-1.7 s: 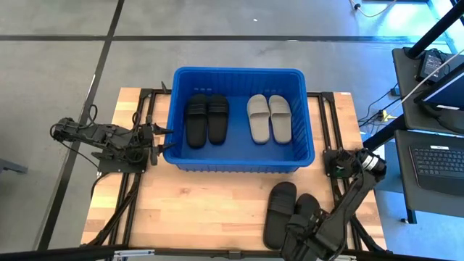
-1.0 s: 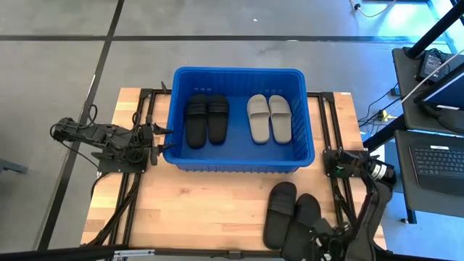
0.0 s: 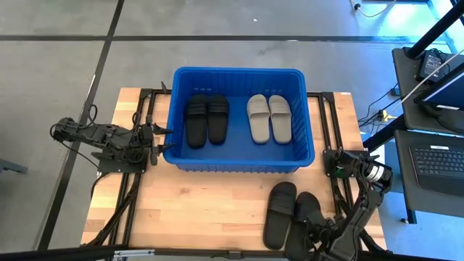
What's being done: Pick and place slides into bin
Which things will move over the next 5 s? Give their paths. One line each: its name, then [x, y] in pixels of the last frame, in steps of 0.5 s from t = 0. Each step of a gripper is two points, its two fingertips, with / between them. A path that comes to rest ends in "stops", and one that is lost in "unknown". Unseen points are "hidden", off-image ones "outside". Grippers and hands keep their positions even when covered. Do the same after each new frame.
black slide sandal: [302, 225] [301, 233] [300, 240] [290, 242] [253, 197] [235, 139] [227, 114] [216, 103] [200, 91] [192, 87] [191, 87]
robot's left gripper: [175, 133]/[177, 144] [175, 133]/[177, 144] [175, 133]/[177, 144] [175, 133]/[177, 144] [175, 133]/[177, 143] [175, 133]/[177, 144] [174, 126]/[177, 137] [180, 125]/[181, 136] [188, 120]/[192, 128] [199, 115]/[204, 123] [207, 105]/[214, 114]
robot's right gripper: [313, 227]/[320, 223] [319, 226]/[319, 226] [323, 230]/[323, 230] [294, 230]/[294, 230] [258, 186]/[258, 186] [248, 117]/[248, 117] [238, 98]/[238, 98] [223, 91]/[223, 91] [209, 74]/[210, 74] [200, 68]/[200, 68] [198, 67]/[198, 67]

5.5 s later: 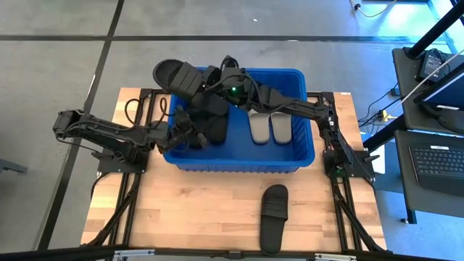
black slide sandal: [190, 88] [189, 90] [188, 93] [190, 91] [189, 92] [187, 94] [185, 96] [186, 97] [189, 100] [196, 102] [202, 106]
robot's left gripper: [210, 108]/[217, 116] [210, 108]/[218, 118] [203, 102]/[215, 112] [202, 102]/[211, 108] [204, 104]/[207, 106] [202, 107]/[205, 109] [201, 109]/[203, 111] [201, 108]/[203, 110] [200, 112]/[201, 114] [201, 120]/[202, 121] [205, 123]/[206, 122]
robot's right gripper: [197, 70]/[197, 70] [196, 73]/[196, 73] [195, 77]/[195, 77] [196, 75]/[196, 75] [197, 76]/[198, 75] [198, 81]/[199, 79] [199, 86]/[200, 83] [197, 94]/[201, 80] [203, 103]/[203, 89] [215, 112]/[215, 97] [213, 113]/[212, 98]

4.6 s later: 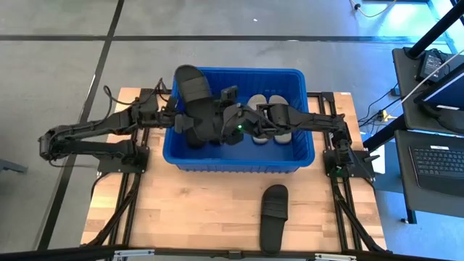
black slide sandal: [198, 103] [204, 107] [208, 110] [208, 109] [209, 109] [210, 108] [211, 105] [215, 102] [220, 102] [216, 102] [216, 109]
robot's left gripper: [201, 120]/[202, 121] [207, 122]/[207, 122] [211, 127]/[211, 126] [211, 126]/[211, 126] [211, 124]/[212, 123] [211, 122]/[212, 121] [211, 123]/[212, 121] [211, 121]/[212, 120] [206, 108]/[206, 107] [190, 94]/[189, 95] [181, 92]/[178, 96]
robot's right gripper: [217, 115]/[216, 100] [212, 112]/[211, 96] [208, 104]/[207, 92] [206, 99]/[206, 94] [207, 93]/[207, 93] [208, 92]/[208, 92] [210, 89]/[210, 88] [213, 86]/[213, 86] [220, 85]/[220, 84] [215, 84]/[215, 84] [211, 95]/[211, 95]

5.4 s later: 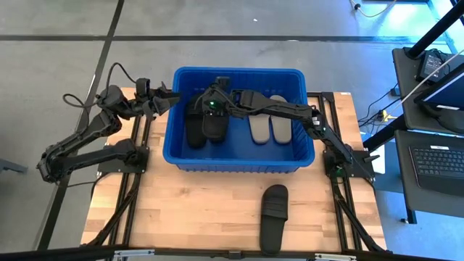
black slide sandal: [215, 115] [217, 125] [219, 133] [219, 136] [218, 139] stops
robot's right gripper: [214, 96]/[214, 96] [217, 110]/[217, 110] [217, 120]/[217, 120] [215, 125]/[215, 124] [214, 133]/[214, 132] [213, 137]/[213, 134] [214, 143]/[212, 131] [216, 141]/[214, 126] [213, 142]/[211, 127] [219, 130]/[218, 114] [231, 145]/[226, 133]

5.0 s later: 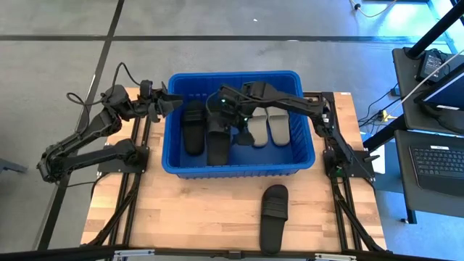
robot's right gripper: [231, 145]/[226, 133] [218, 154]/[211, 141] [223, 162]/[217, 150] [224, 161]/[218, 149] [214, 149]/[209, 135] [236, 135]/[235, 122] [237, 148]/[236, 136] [233, 151]/[231, 139] [231, 151]/[230, 139] [234, 147]/[233, 134] [237, 123]/[239, 109]

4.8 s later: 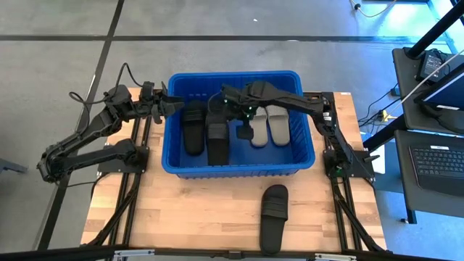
robot's left gripper: [184, 98]/[183, 103] [179, 99]/[178, 108] [170, 107]/[166, 119] [174, 111]/[169, 124] [208, 126]/[204, 141] [252, 170]/[252, 188] [263, 199]/[262, 215] [266, 204]/[266, 219] [271, 207]/[270, 220] [268, 205]/[266, 217] [269, 201]/[269, 214]
robot's right gripper: [239, 132]/[239, 118] [246, 109]/[250, 94] [279, 116]/[288, 102] [302, 124]/[311, 112] [322, 113]/[330, 104] [322, 115]/[330, 106] [321, 118]/[328, 109] [320, 121]/[327, 111] stops

